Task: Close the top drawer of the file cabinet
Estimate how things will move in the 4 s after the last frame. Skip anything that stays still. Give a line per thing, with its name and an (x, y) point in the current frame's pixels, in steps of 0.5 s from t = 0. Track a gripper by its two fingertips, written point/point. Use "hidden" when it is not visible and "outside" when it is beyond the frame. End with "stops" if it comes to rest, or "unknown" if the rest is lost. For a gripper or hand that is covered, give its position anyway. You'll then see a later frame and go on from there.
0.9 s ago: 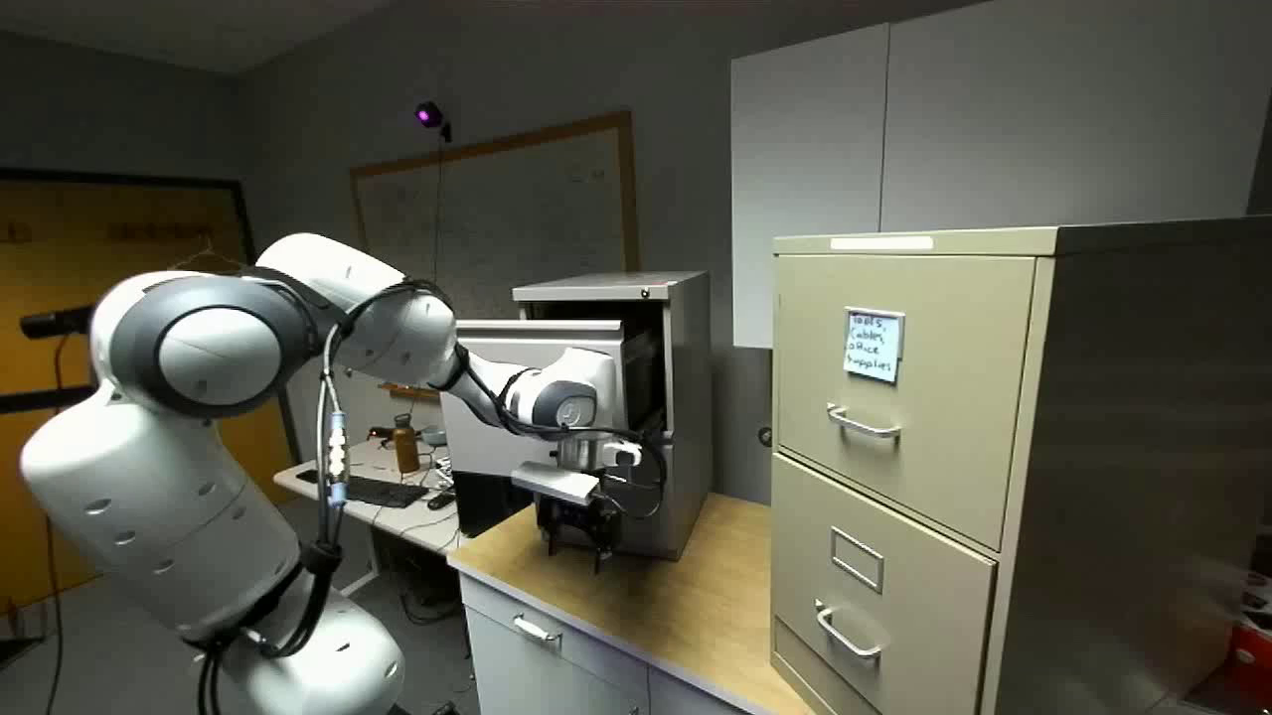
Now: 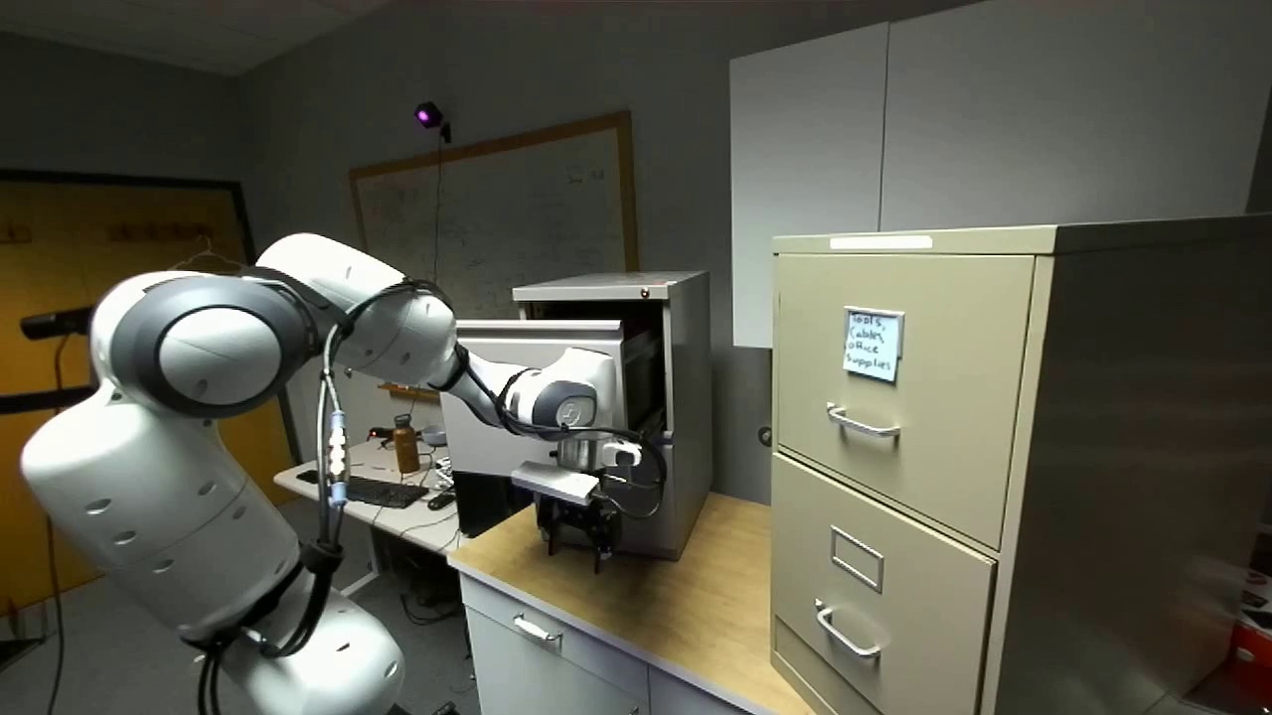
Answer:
grey file cabinet top drawer: (551, 395) (551, 395) (551, 395) (551, 395) (551, 395) (551, 395) (561, 388) (574, 379) (587, 371)
gripper: (599, 572)/(556, 556) (604, 558)/(561, 544) (601, 541)/(570, 532) (590, 494)/(584, 493) (590, 428)/(590, 428) (586, 405)/(586, 405) (584, 384)/(584, 384) (587, 368)/(587, 368) (585, 360)/(585, 360)

